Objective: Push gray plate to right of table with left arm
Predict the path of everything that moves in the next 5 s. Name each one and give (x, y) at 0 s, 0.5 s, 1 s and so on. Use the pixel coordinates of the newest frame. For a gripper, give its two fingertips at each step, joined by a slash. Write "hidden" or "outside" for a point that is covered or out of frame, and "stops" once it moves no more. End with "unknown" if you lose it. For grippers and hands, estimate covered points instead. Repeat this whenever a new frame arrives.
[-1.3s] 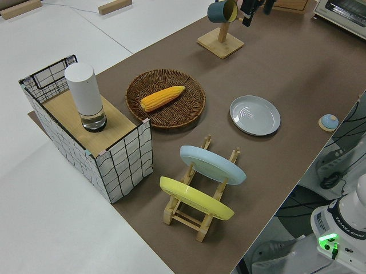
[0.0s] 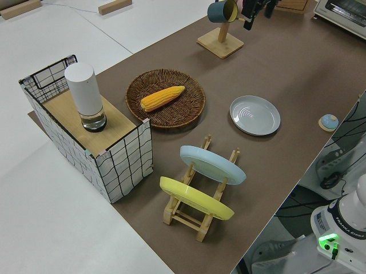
gray plate: (255, 115) (255, 115) (255, 115) (255, 115) (255, 115) (255, 115) (257, 113) (262, 109) (275, 96) (289, 83) (298, 73)
black robot gripper: (247, 30)/(268, 18) (237, 64)/(256, 51) (227, 98)/(244, 84) (225, 117)/(241, 103) (228, 125)/(244, 111) (232, 133)/(247, 119) (239, 131)/(250, 120) (248, 124)/(254, 117) (266, 110)/(271, 105) (284, 96)/(287, 94) (297, 87)/(299, 85)

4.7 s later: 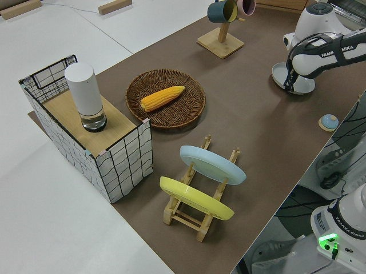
gray plate: (293, 78) (300, 70) (305, 64) (311, 59) stops
black robot gripper: (290, 92)/(293, 90) (301, 85)/(303, 83) (308, 81)/(310, 79) (314, 80)/(315, 78) (307, 78)/(309, 76) (295, 76)/(297, 75) (278, 76)/(281, 75) (252, 79)/(255, 78) (237, 72)/(242, 68) (238, 49)/(250, 37) (238, 31)/(256, 15)

